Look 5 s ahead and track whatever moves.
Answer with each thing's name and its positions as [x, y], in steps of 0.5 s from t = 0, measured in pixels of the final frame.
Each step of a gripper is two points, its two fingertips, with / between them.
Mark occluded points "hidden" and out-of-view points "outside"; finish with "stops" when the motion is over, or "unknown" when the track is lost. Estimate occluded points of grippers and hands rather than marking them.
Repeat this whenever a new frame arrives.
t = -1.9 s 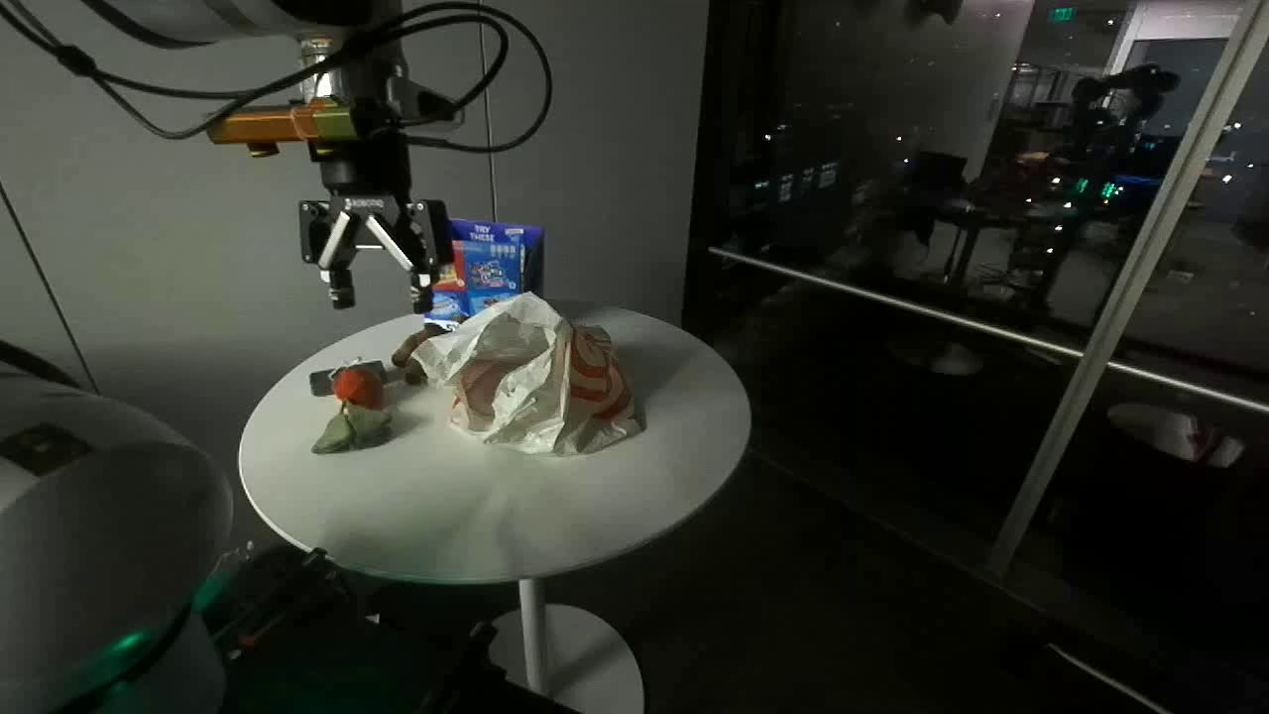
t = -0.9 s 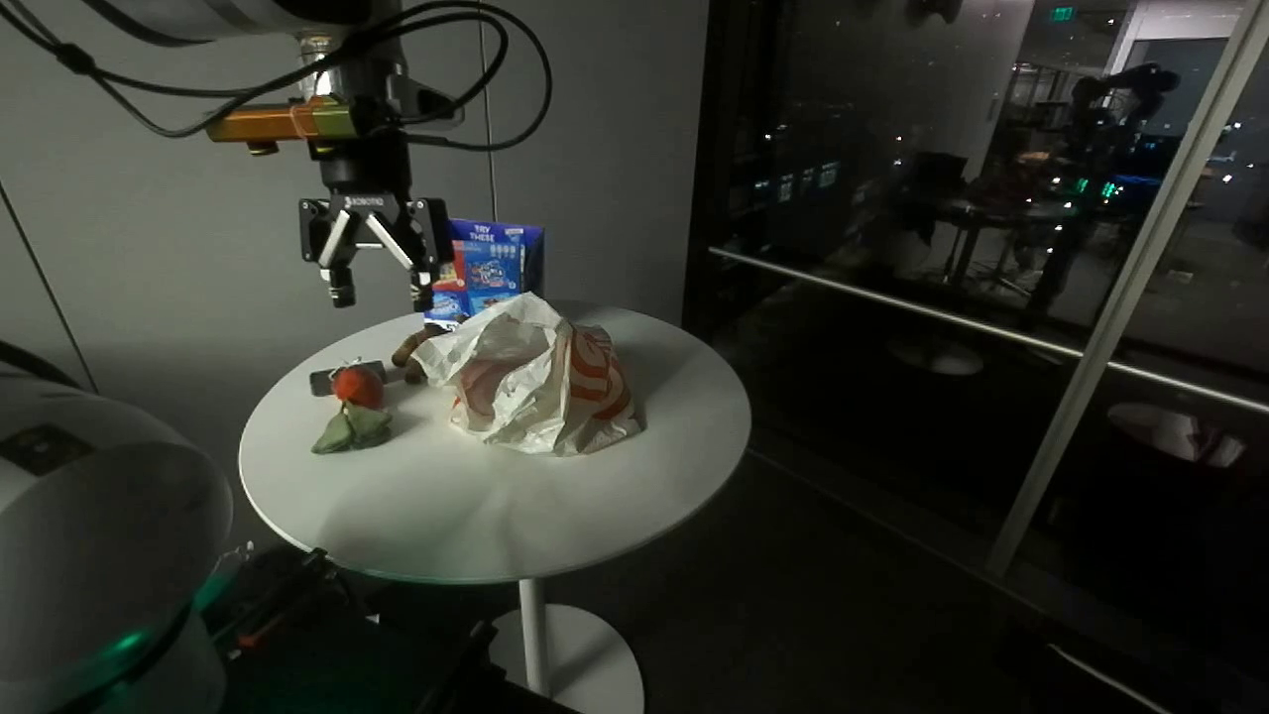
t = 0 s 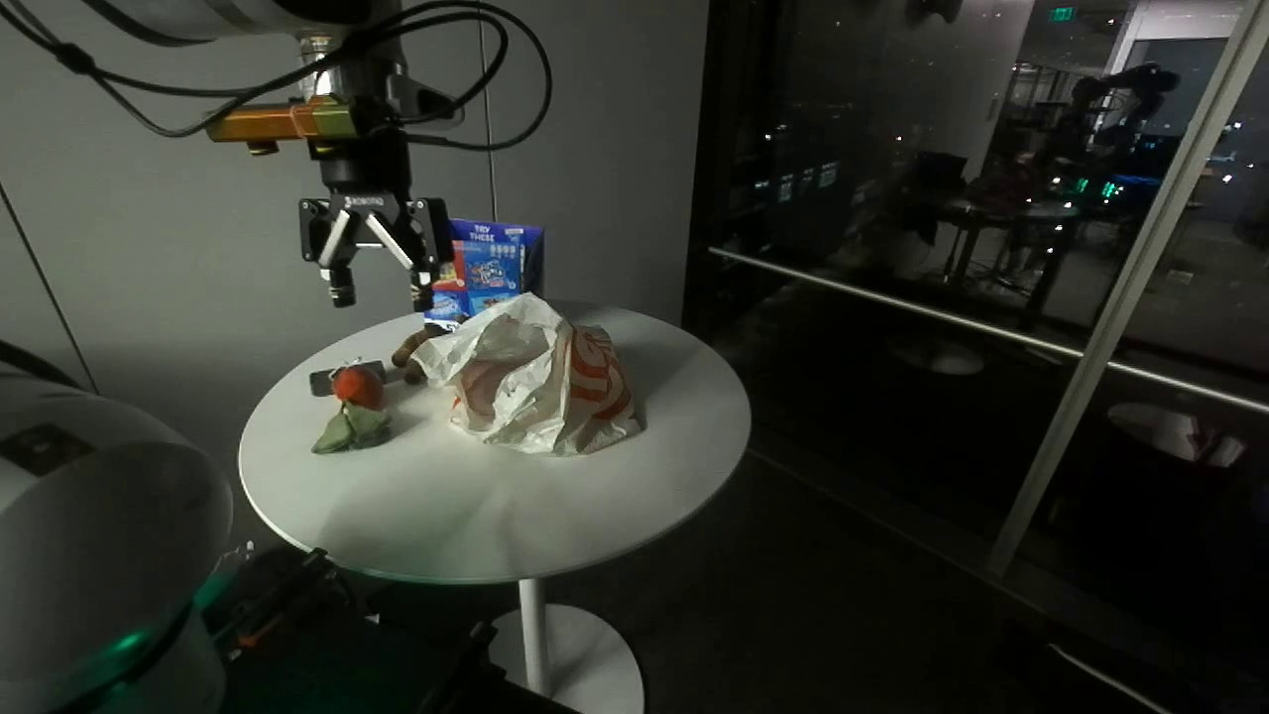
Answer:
gripper: [428, 309]/[354, 307] [445, 311]/[370, 315] [492, 306]/[420, 314] [469, 293]/[404, 299] [464, 293]/[403, 298] [458, 314]/[409, 325] [396, 332]/[354, 340] [421, 352]/[390, 363] [393, 353]/[363, 360] [379, 367]/[347, 368] [376, 389]/[345, 388]

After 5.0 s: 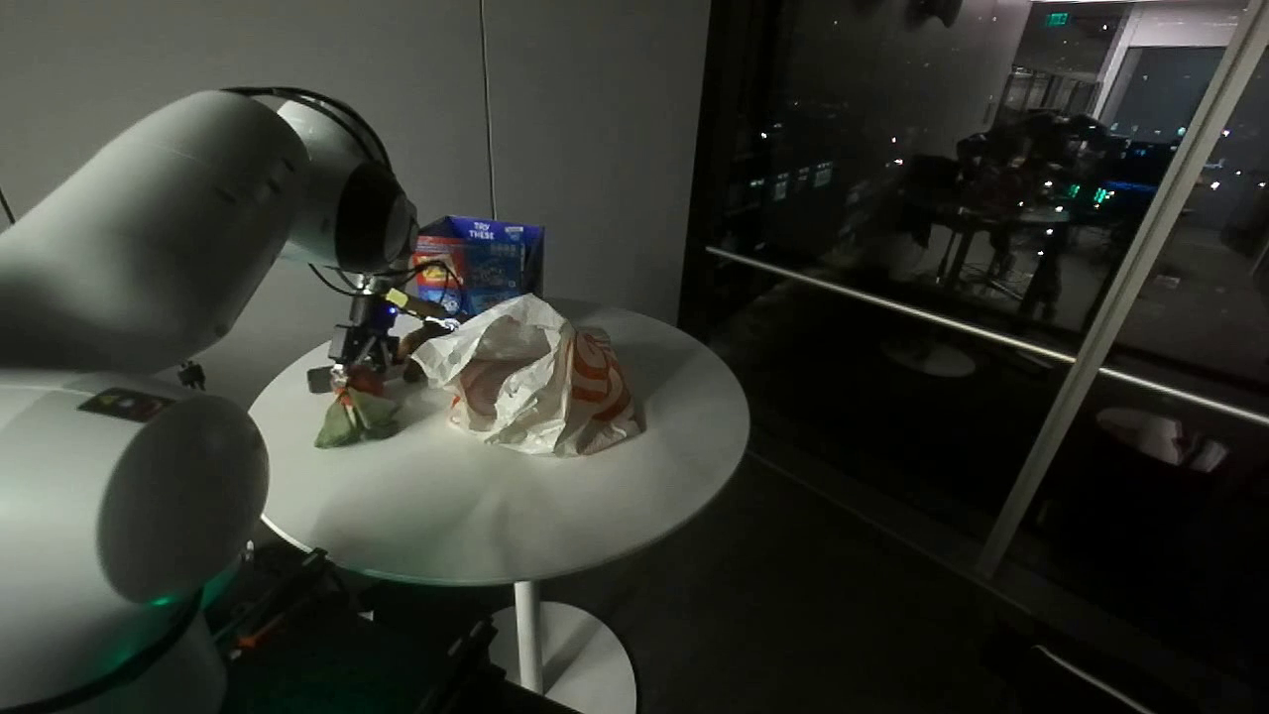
orange plush carrot with green leaves: [357, 405] [359, 401] [358, 387] [348, 358] [329, 375] [289, 407] [285, 418] [282, 428] [286, 433] [294, 434] [317, 434]
gripper: [376, 389]/[345, 388] [368, 391]/[356, 391] [359, 381]/[351, 380] [357, 339]/[347, 339] [348, 358]/[336, 358] [313, 391]/[300, 389] [320, 421]/[297, 414] [321, 419]/[292, 411] [337, 422]/[292, 409] [342, 420]/[321, 413] [353, 413]/[347, 410]

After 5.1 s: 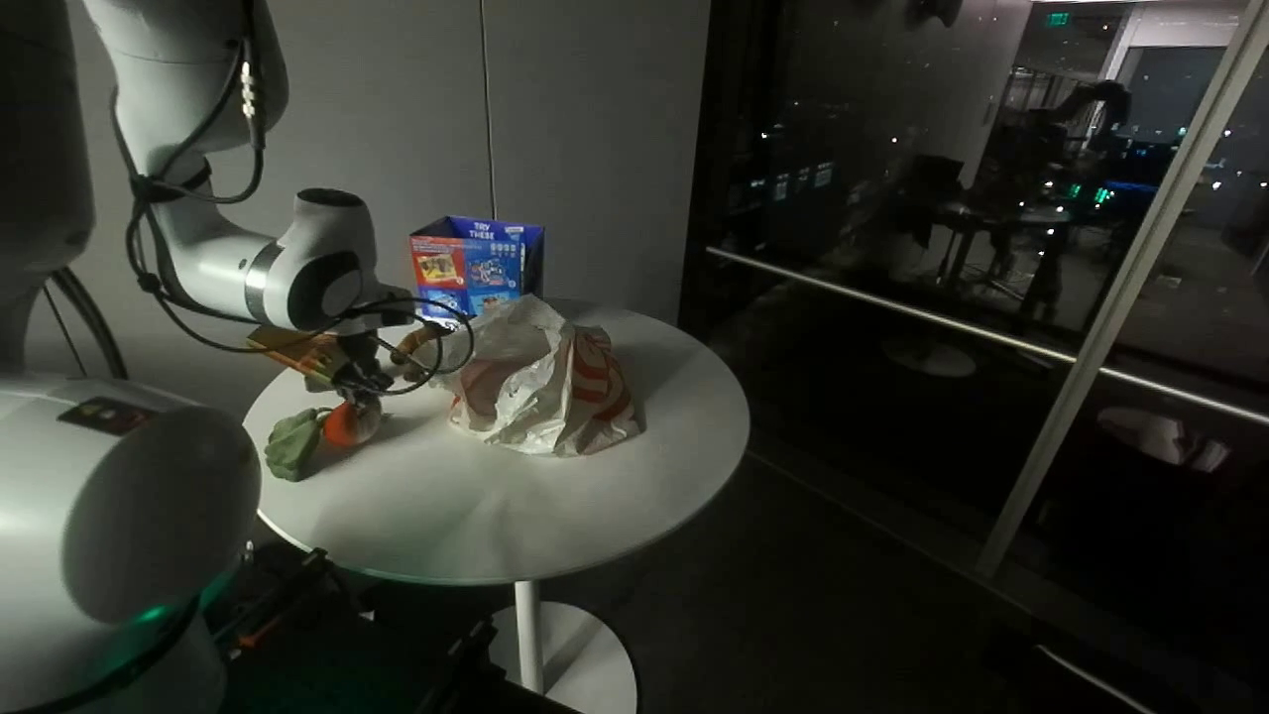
orange plush carrot with green leaves: [325, 434] [390, 416] [494, 351] [443, 368] [484, 381] [496, 378] [508, 375] [517, 375] stops
gripper: [360, 414]/[354, 411] [413, 399]/[408, 396] [518, 320]/[512, 318] [464, 339]/[458, 338] [508, 350]/[502, 350] [549, 345]/[544, 345] [541, 336]/[535, 337] [543, 343]/[514, 346] [482, 379]/[439, 371] [392, 389]/[341, 388] [378, 384]/[323, 387]

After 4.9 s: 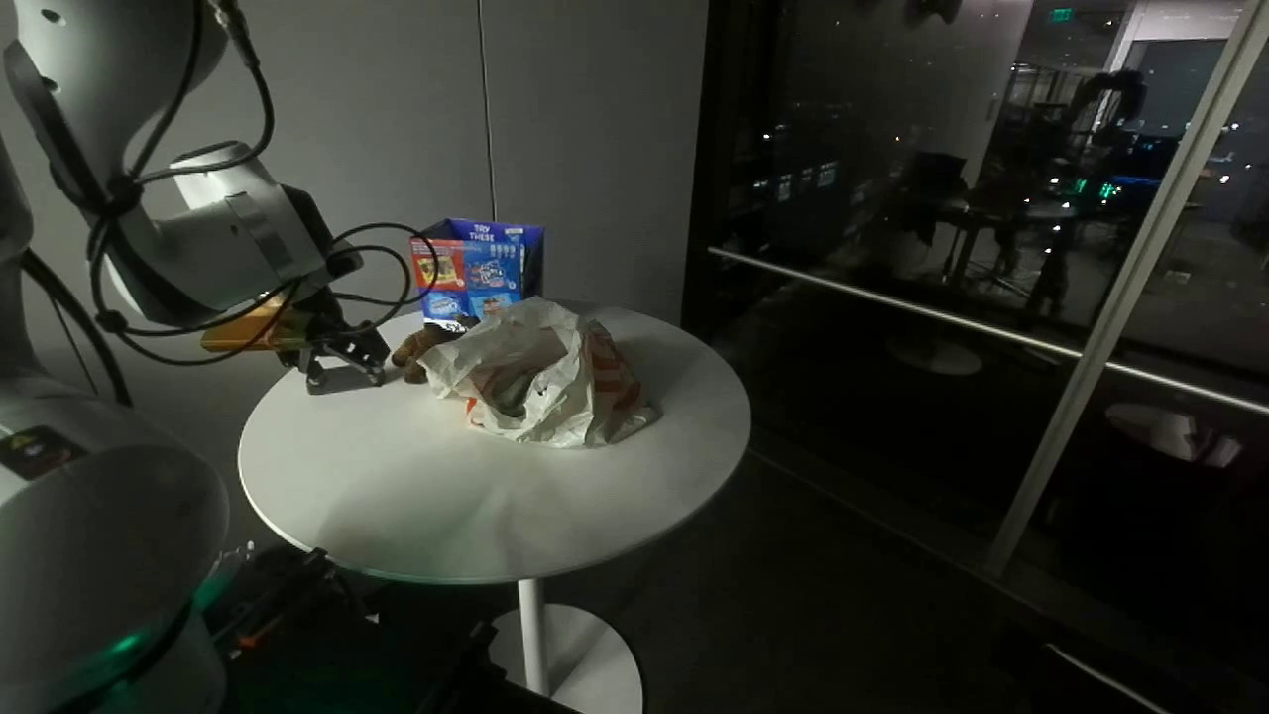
brown plush animal: [424, 355] [424, 355] [424, 355] [424, 355] [424, 355] [424, 355] [424, 355] [420, 352] [402, 345] [370, 337] [356, 354]
dark gray rectangular block: [347, 377] [347, 377] [347, 377] [347, 377] [347, 377] [347, 377] [347, 377] [347, 377] [343, 378] [331, 383] [320, 394]
gripper: [378, 381]/[325, 384] [387, 381]/[330, 389] [411, 335]/[358, 349] [431, 290]/[383, 300] [452, 305]/[406, 308] [459, 326]/[415, 325] [455, 341]/[418, 339] [439, 339]/[426, 338] [413, 334]/[405, 333] [376, 320]/[367, 320] [361, 326]/[352, 327]

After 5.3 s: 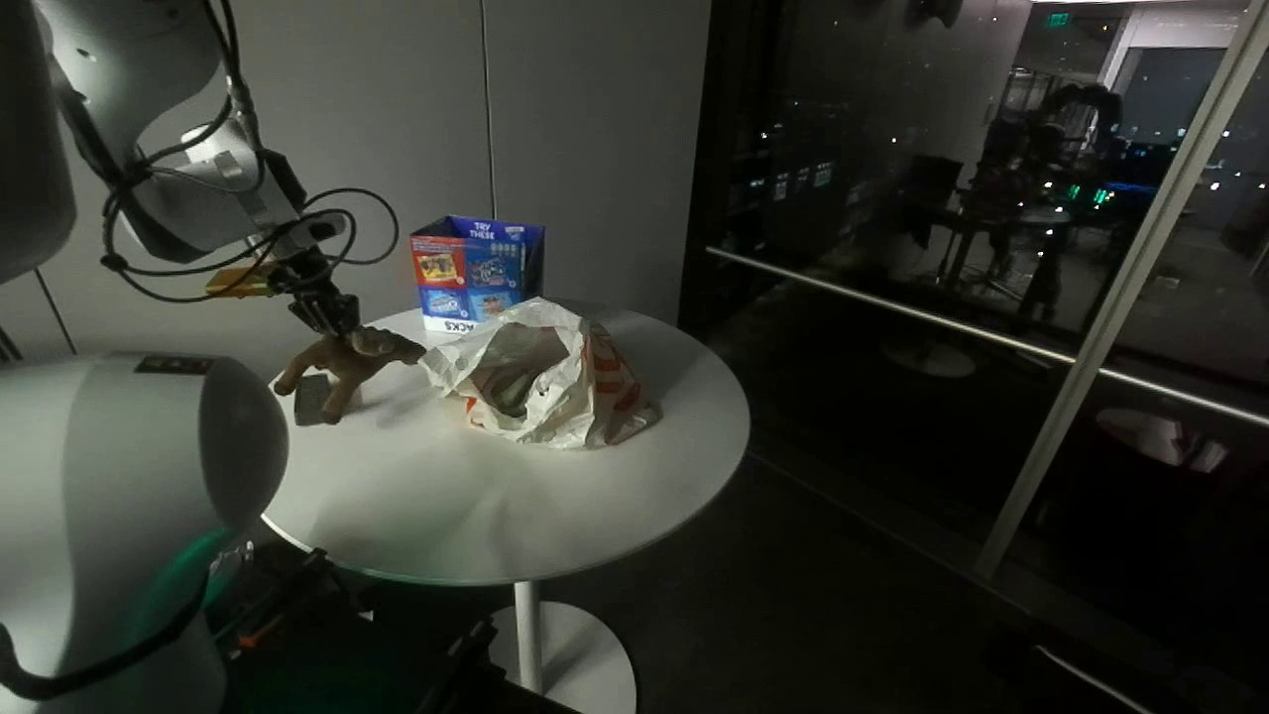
brown plush animal: [347, 365] [388, 410] [476, 376] [503, 348] [501, 349] [476, 361] [432, 378] [432, 382] [455, 379] [477, 379] [480, 377]
gripper: [356, 348]/[349, 348] [388, 393]/[384, 392] [490, 359]/[485, 359] [495, 319]/[487, 320] [513, 333]/[505, 333] [468, 340]/[459, 340] [431, 360]/[423, 360] [437, 363]/[430, 363] [460, 360]/[452, 360] [484, 368]/[476, 368] [484, 358]/[475, 361]

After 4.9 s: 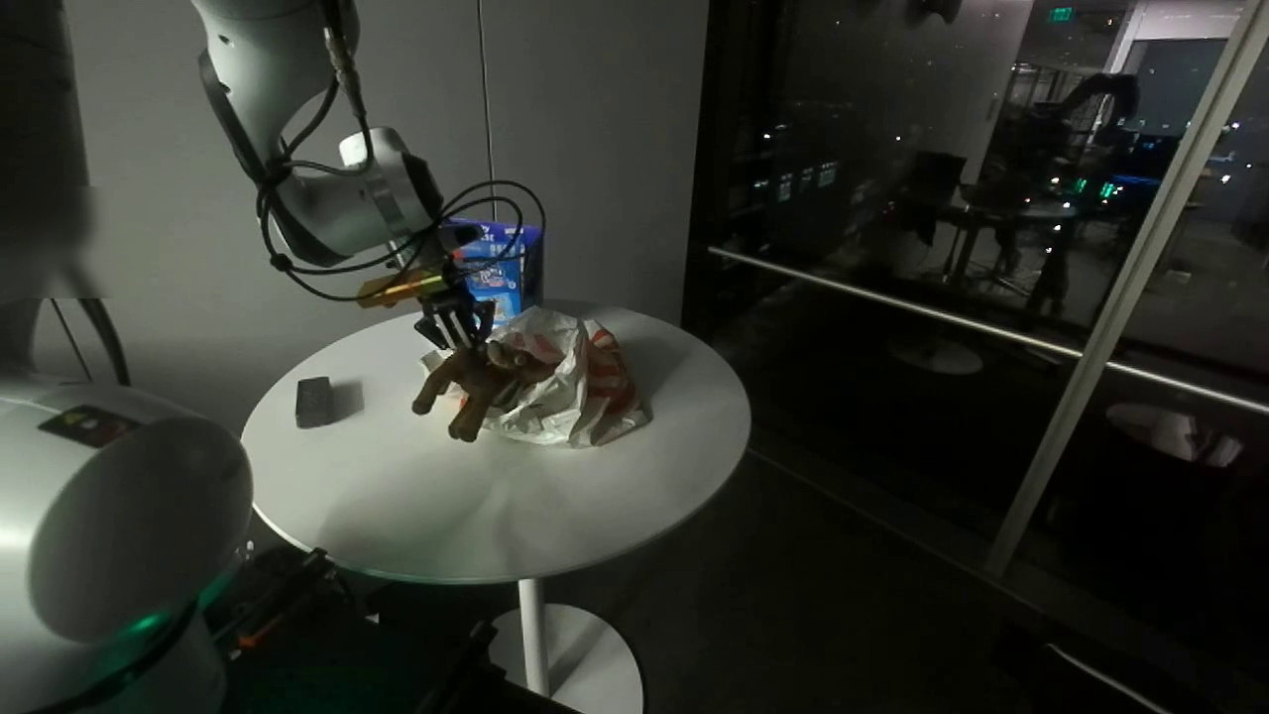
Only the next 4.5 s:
brown plush animal: [478, 379] [487, 371] [498, 372] [517, 379] [536, 364] [538, 363] [543, 375] [540, 379] stops
gripper: [484, 364]/[475, 366] [484, 345]/[475, 348] [502, 358]/[492, 359] [530, 365]/[522, 366] [542, 341]/[537, 342] [552, 348]/[546, 350] [562, 363]/[555, 366] [559, 354]/[527, 365] [517, 356]/[473, 364] [466, 357]/[421, 367]

